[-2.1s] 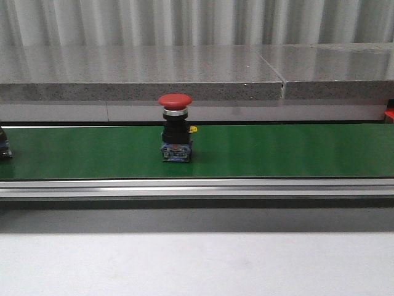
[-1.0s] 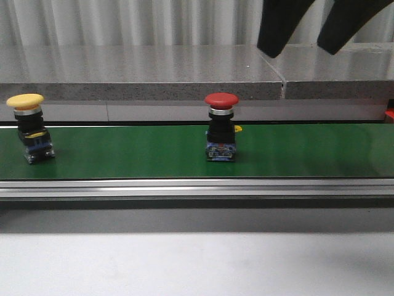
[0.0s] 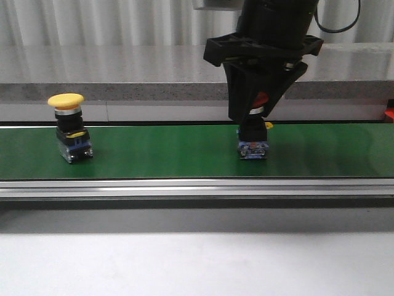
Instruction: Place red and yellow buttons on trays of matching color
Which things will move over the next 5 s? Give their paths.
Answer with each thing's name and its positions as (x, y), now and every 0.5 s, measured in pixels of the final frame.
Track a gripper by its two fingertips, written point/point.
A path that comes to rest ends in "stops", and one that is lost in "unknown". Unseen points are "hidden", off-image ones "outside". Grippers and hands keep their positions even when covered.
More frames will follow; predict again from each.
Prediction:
red mushroom push button: (254, 125) (331, 67) hidden hidden hidden hidden hidden hidden hidden hidden hidden
yellow mushroom push button: (71, 128) (90, 128) (111, 128) (135, 128) (157, 127) (178, 127) (198, 127) (219, 126) (241, 126) (263, 126) (287, 126)
robot's right gripper: (238, 113)/(258, 107) (318, 54)/(341, 53) outside outside outside outside outside outside outside outside (387, 1)/outside

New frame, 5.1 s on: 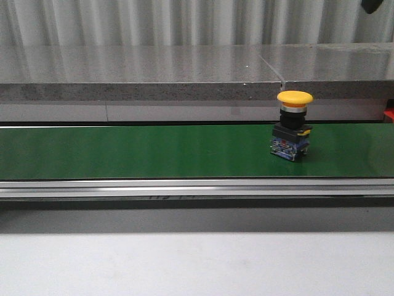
yellow mushroom push button: (292, 126) (312, 126) (335, 126) (343, 122) hidden hidden hidden hidden hidden hidden hidden
robot's right gripper: (375, 3)/outside (329, 19)/(369, 24) (320, 100)/(356, 96) (333, 98)/(358, 95) outside outside stops

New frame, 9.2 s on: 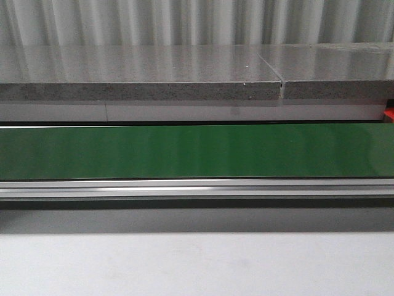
red mushroom push button: hidden hidden hidden hidden hidden hidden hidden (2, 134) (11, 125) (24, 120) (42, 120)

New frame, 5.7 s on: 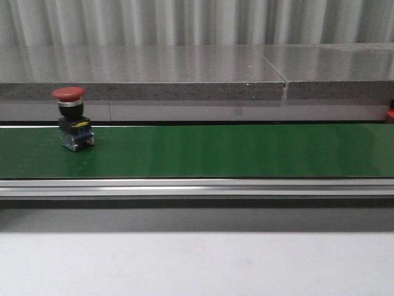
red mushroom push button: (74, 119) (92, 119) (111, 119) (128, 119) (146, 119) (167, 118) (186, 118) (206, 118) (226, 118) (247, 117) (267, 117)
yellow mushroom push button: hidden hidden hidden hidden hidden hidden hidden (4, 141) (12, 132) (27, 128) (48, 128)
robot's right gripper: outside outside outside outside outside outside outside outside outside (387, 15)/outside (323, 27)/(364, 24)

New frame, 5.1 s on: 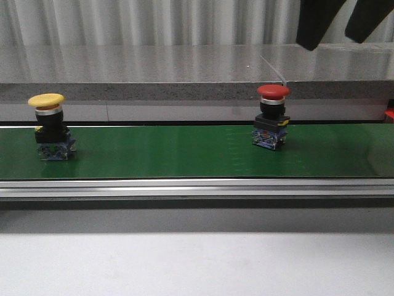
red mushroom push button: (272, 117) (293, 117) (300, 114) hidden hidden hidden hidden hidden hidden hidden hidden
yellow mushroom push button: (52, 128) (74, 127) (95, 127) (117, 127) (139, 127) (161, 126) (183, 126) (207, 126) (231, 125) (255, 125) (278, 125)
robot's right gripper: (312, 38)/(350, 33) (280, 98)/(311, 90) (287, 97)/(307, 92) (389, 46)/outside outside outside outside outside outside outside outside

